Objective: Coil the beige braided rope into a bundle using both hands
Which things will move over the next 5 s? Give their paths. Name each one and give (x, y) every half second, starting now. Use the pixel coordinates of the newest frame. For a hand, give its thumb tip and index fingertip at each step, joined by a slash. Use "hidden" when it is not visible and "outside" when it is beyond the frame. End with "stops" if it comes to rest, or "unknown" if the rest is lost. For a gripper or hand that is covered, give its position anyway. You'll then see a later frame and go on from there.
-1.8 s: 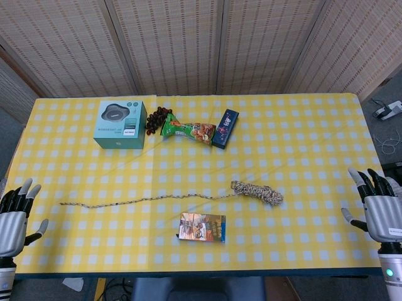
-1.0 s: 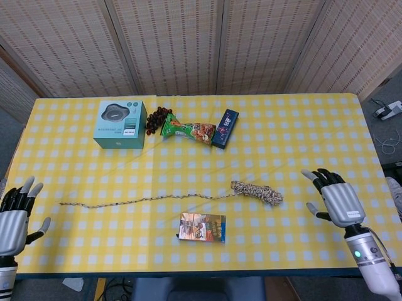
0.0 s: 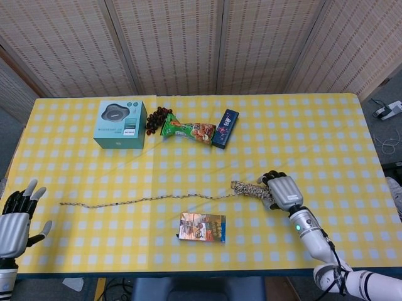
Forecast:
beige braided rope: (217, 197) (215, 197) (213, 199) (212, 192) (211, 187) (211, 185) (210, 184) (210, 185) (212, 186) (211, 184) (204, 177)
left robot hand: (50, 222)/(45, 188) (51, 223)/(46, 189) (52, 222)/(48, 189) (69, 207)/(70, 184) (86, 198)/(90, 184) (101, 202)/(105, 191) (111, 208)/(114, 200) (113, 206)/(115, 201) (114, 205)/(115, 201) (111, 202)/(113, 198) (108, 188)/(109, 184)
right robot hand: (264, 199)/(258, 182) (260, 199)/(254, 184) (256, 199)/(252, 186) (254, 190)/(249, 176) (252, 184)/(247, 170) (250, 182)/(246, 168) (249, 181)/(245, 167) (249, 182)/(245, 167) (251, 182)/(247, 168) (249, 182)/(246, 167) (237, 178)/(233, 164)

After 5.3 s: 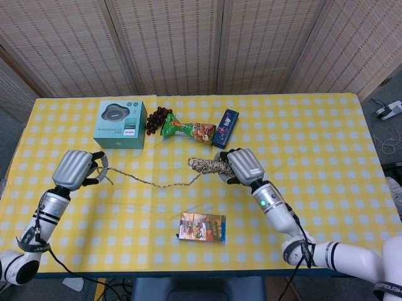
beige braided rope: (193, 170) (173, 159) (156, 167) (147, 172) (151, 174) (161, 166) (171, 150) (178, 140) (179, 137) (169, 145) (159, 155)
left robot hand: (106, 170)/(106, 166) (130, 161)/(131, 156) (150, 150)/(151, 145) (151, 140)/(152, 135) (131, 137)/(132, 132) (110, 144)/(110, 140) (93, 155)/(93, 151) (87, 159)/(87, 155) (94, 160)/(95, 156) (123, 154)/(124, 149) (147, 147)/(148, 142)
right robot hand: (220, 174)/(215, 159) (192, 164)/(188, 149) (166, 171)/(161, 156) (157, 178)/(151, 163) (161, 181)/(155, 164) (169, 174)/(164, 156) (181, 163)/(175, 140) (188, 152)/(184, 129) (186, 145)/(186, 126) (175, 152)/(172, 134) (164, 162)/(161, 143)

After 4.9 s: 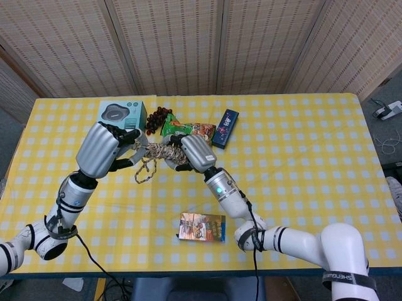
beige braided rope: (160, 154) (152, 164) (146, 173) (144, 176) (152, 167) (157, 154) (166, 141) (171, 134) (169, 137) (167, 139) (162, 151)
left robot hand: (144, 149)/(146, 144) (155, 139)/(156, 134) (156, 129)/(157, 124) (148, 125)/(148, 120) (129, 134)/(129, 129) (111, 144)/(111, 140) (99, 151)/(99, 147) (102, 146)/(102, 141) (123, 148)/(124, 143) (145, 155)/(146, 150) (158, 159)/(160, 153)
right robot hand: (166, 160)/(163, 142) (158, 171)/(154, 153) (154, 182)/(147, 165) (153, 186)/(146, 168) (158, 177)/(154, 157) (164, 165)/(161, 145) (173, 152)/(171, 132) (177, 146)/(178, 127) (175, 147)/(174, 129) (172, 148)/(171, 130) (165, 157)/(162, 140)

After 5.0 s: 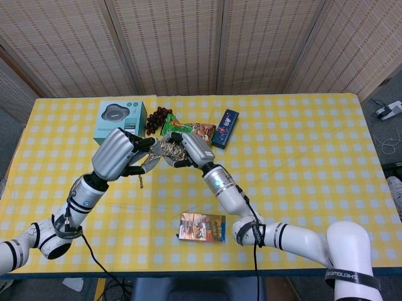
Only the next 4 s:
beige braided rope: (162, 151) (155, 165) (149, 176) (146, 183) (145, 181) (150, 168) (160, 154) (168, 152) (189, 152)
left robot hand: (158, 159)/(160, 153) (159, 152)/(160, 146) (161, 146)/(162, 140) (153, 138)/(154, 132) (142, 135)/(142, 129) (130, 139)/(130, 133) (121, 149)/(122, 144) (109, 156)/(110, 150) (85, 162)/(85, 152)
right robot hand: (165, 157)/(162, 140) (156, 171)/(152, 156) (157, 183)/(150, 167) (154, 191)/(146, 175) (153, 190)/(145, 173) (156, 178)/(151, 159) (161, 163)/(158, 144) (173, 161)/(168, 142) (197, 159)/(191, 142)

